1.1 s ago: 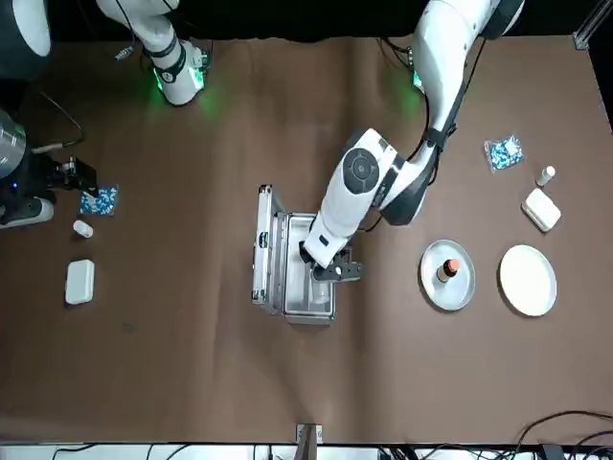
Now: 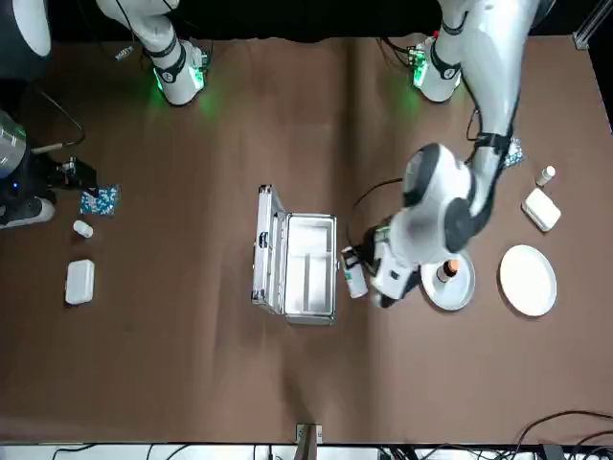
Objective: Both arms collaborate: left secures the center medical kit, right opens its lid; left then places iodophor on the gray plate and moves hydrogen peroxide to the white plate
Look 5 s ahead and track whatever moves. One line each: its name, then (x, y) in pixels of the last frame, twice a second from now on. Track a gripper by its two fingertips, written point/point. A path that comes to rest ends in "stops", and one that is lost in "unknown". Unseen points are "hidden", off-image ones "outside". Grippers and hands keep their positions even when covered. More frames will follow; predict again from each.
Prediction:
white hydrogen peroxide bottle with green label: (354, 273) (404, 278) (445, 267) (494, 272) (519, 267) (530, 265) stops
left gripper: (96, 193)/(54, 199) (96, 193)/(54, 199) (99, 194)/(57, 199) (102, 194)/(59, 199) (102, 193)/(60, 199) (105, 193)/(63, 199) (108, 193)/(65, 198) (111, 194)/(69, 199) (114, 195)/(72, 201) (119, 197)/(77, 203) (132, 202)/(90, 208)
right gripper: (351, 256)/(351, 267) (399, 262)/(402, 275) (445, 252)/(444, 267) (494, 252)/(494, 269) (521, 253)/(522, 272) (535, 253)/(535, 272) (535, 252)/(536, 271) (534, 253)/(536, 271) (533, 254)/(536, 271) (533, 253)/(537, 272) (535, 247)/(547, 278)

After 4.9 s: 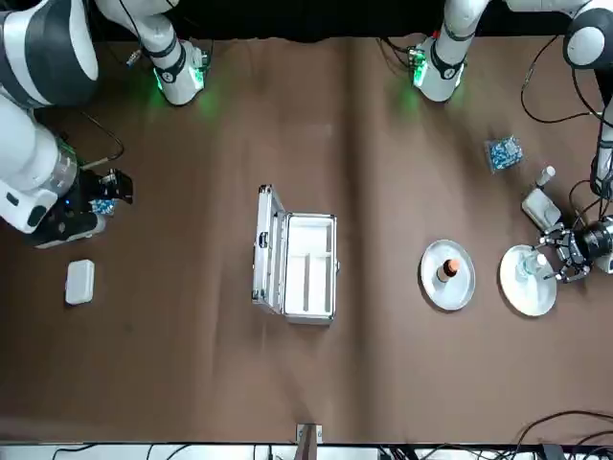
left gripper: (131, 202)/(90, 208) (131, 202)/(90, 208) (103, 199)/(61, 205) (86, 183)/(41, 188) (73, 173)/(27, 178) (70, 174)/(24, 178) (69, 177)/(23, 181) (68, 181)/(22, 185) (67, 184)/(20, 187) (64, 186)/(18, 190) (62, 189)/(16, 192)
right gripper: (533, 247)/(545, 278) (541, 242)/(554, 282) (523, 242)/(521, 282) (479, 251)/(481, 276) (456, 254)/(462, 269) (465, 247)/(476, 260) (473, 242)/(494, 249) (482, 237)/(511, 238) (488, 226)/(523, 224) (492, 212)/(530, 209) (496, 197)/(538, 194)

